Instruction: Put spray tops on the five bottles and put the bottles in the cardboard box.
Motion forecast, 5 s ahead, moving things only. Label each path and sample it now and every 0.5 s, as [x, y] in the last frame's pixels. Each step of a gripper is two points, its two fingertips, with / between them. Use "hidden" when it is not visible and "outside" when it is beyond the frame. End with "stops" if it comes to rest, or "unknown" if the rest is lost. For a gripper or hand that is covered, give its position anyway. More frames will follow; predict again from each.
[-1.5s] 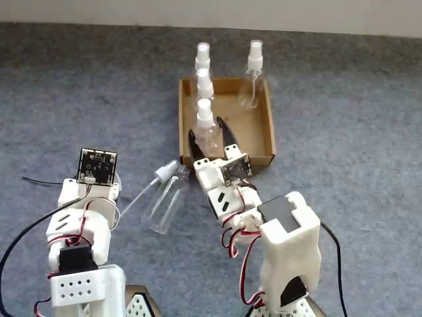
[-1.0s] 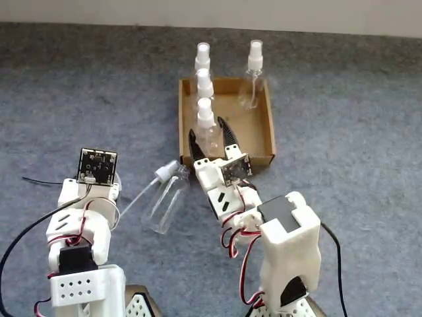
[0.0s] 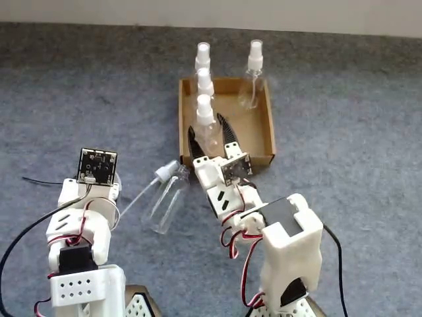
clear plastic bottle: [167, 201] [167, 201] [167, 201] [167, 201] [167, 201] [167, 201] [167, 201] [166, 201] [186, 212] [212, 225] [310, 211]
white spray top with tube: [156, 182] [156, 182] [156, 182] [156, 182] [156, 182] [156, 182] [156, 182] [150, 179] [147, 175] [144, 171] hidden
left gripper: [96, 188]/[105, 188] [96, 188]/[105, 188] [96, 188]/[105, 188] [96, 188]/[105, 188] [97, 190]/[106, 190] [94, 188]/[103, 188] [60, 187]/[71, 186] [41, 184]/[56, 181] [49, 180]/[69, 180] [63, 176]/[87, 180] [121, 164]/[144, 176]
right gripper: [191, 127]/[218, 114] [191, 129]/[223, 115] [192, 130]/[228, 116] [193, 132]/[233, 117] [193, 122]/[235, 107] [190, 170]/[223, 158] [173, 204]/[202, 187] [160, 210]/[181, 192] [178, 217]/[197, 203] [202, 226]/[222, 217] [300, 210]/[322, 208]

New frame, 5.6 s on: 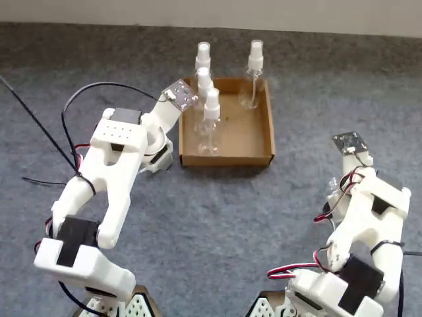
clear plastic bottle: [344, 211] [344, 209] [344, 215] hidden hidden hidden hidden hidden [320, 175] [286, 158] [248, 160]
white spray top with tube: [145, 169] hidden [144, 173] hidden [128, 153] [128, 153] [128, 153] [125, 148] [107, 109] [131, 120] [161, 113]
left gripper: [140, 157]/[159, 172] [145, 157]/[160, 170] [149, 157]/[159, 167] [121, 137]/[135, 142] [121, 138]/[135, 143] [121, 139]/[135, 144] [121, 139]/[135, 144] [119, 132]/[133, 137] [102, 90]/[119, 94] [130, 89]/[154, 96] [164, 77]/[192, 86]
right gripper: [332, 211]/[355, 207] [332, 211]/[355, 207] [333, 217]/[355, 211] [330, 208]/[353, 202] [328, 205]/[351, 199] [326, 207]/[349, 201] [325, 210]/[347, 204] [330, 213]/[353, 208] [307, 162]/[334, 164] [271, 145]/[301, 142] [229, 150]/[260, 142]

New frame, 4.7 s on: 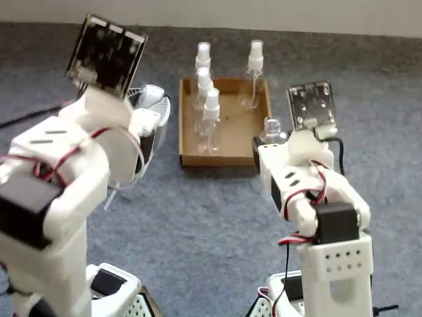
clear plastic bottle: [273, 151] [231, 166] [232, 172] [234, 177] [234, 177] [236, 176] [233, 176] [231, 176] [230, 176] [238, 172] [248, 162]
white spray top with tube: [140, 124] [175, 106] [212, 112] [249, 118] [252, 109] [248, 120] [232, 146] [227, 153] [226, 154] [236, 148] [248, 137]
left gripper: [140, 89]/[167, 97] [180, 70]/[208, 79] [218, 80]/[244, 90] [256, 90]/[280, 101] [256, 79]/[283, 91] [252, 92]/[275, 103] [229, 126]/[251, 137] [219, 117]/[247, 134] [200, 108]/[229, 123] [192, 118]/[220, 132] [180, 130]/[207, 144]
right gripper: [256, 138]/[288, 133] [211, 158]/[241, 147] [211, 164]/[242, 154] [212, 170]/[243, 161] [212, 170]/[244, 161] [214, 169]/[246, 159] [211, 167]/[244, 158] [209, 165]/[240, 155] [208, 165]/[238, 153] [217, 159]/[250, 150] [229, 146]/[263, 141]

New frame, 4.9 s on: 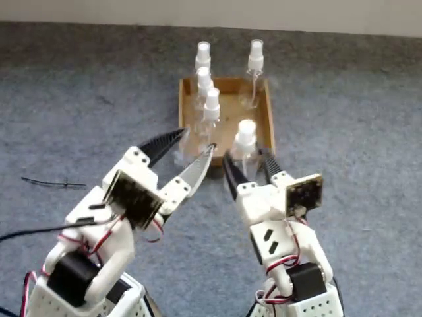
clear plastic bottle: [246, 167] [257, 139] [269, 111] [264, 116] [257, 124] [256, 126] stops
white spray top with tube: [245, 143] [258, 115] [270, 87] [266, 95] [258, 104] [258, 105] [261, 106] [261, 106] [261, 106] [260, 106] [259, 108]
left gripper: [187, 129]/[214, 145] [153, 135]/[178, 144] [118, 141]/[142, 143] [112, 143]/[136, 144] stops
right gripper: [226, 153]/[261, 147] [239, 121]/[273, 117] [252, 90]/[284, 88] [247, 99]/[276, 97] [242, 107]/[270, 105] [242, 109]/[274, 105] [244, 108]/[282, 104] [245, 108]/[289, 106] [245, 108]/[299, 109] [246, 106]/[306, 109] [252, 106]/[305, 110]

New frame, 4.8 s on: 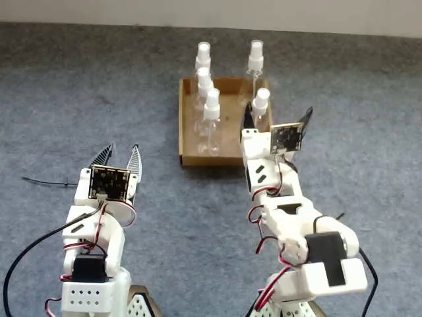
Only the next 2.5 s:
left gripper: [113, 144]/[136, 145] [110, 144]/[133, 145] [107, 145]/[129, 145] [102, 160]/[116, 160] [104, 195]/[114, 196] [105, 202]/[114, 203]
right gripper: [249, 102]/[312, 107] [255, 112]/[296, 114] [261, 123]/[279, 122] [264, 151]/[272, 149] [270, 188]/[277, 186] [270, 218]/[279, 216]

